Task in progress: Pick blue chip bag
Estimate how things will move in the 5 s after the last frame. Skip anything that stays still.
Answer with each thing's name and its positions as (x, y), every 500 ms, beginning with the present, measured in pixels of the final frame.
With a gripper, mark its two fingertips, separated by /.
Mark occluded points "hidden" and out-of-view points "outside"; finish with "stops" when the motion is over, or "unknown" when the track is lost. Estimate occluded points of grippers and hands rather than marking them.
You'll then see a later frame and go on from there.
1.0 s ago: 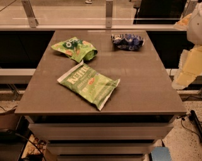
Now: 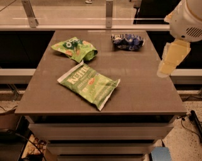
robot gripper with yellow fingers: (162, 75)/(165, 20) (155, 66)/(159, 15) (151, 57)/(156, 10) (146, 52)/(153, 10) (142, 51)/(148, 13) (140, 51)/(145, 16) (137, 51)/(142, 17) (136, 51)/(142, 18) (135, 51)/(140, 20) (134, 52)/(140, 22) (133, 53)/(138, 23)

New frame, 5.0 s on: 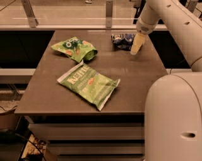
blue chip bag: (128, 42) (128, 42) (128, 42) (127, 42) (127, 42) (126, 41) (125, 41) (124, 39) (122, 35) (125, 29) (126, 25)
robot gripper with yellow fingers: (133, 53)/(138, 23) (131, 54)/(135, 24) (130, 54)/(134, 25) (130, 52)/(134, 30) (130, 49)/(133, 35) (131, 47)/(133, 38) (131, 45)/(132, 39) (130, 42)/(131, 37) (129, 37)/(130, 32) (131, 32)/(132, 27) (133, 28)/(134, 23)

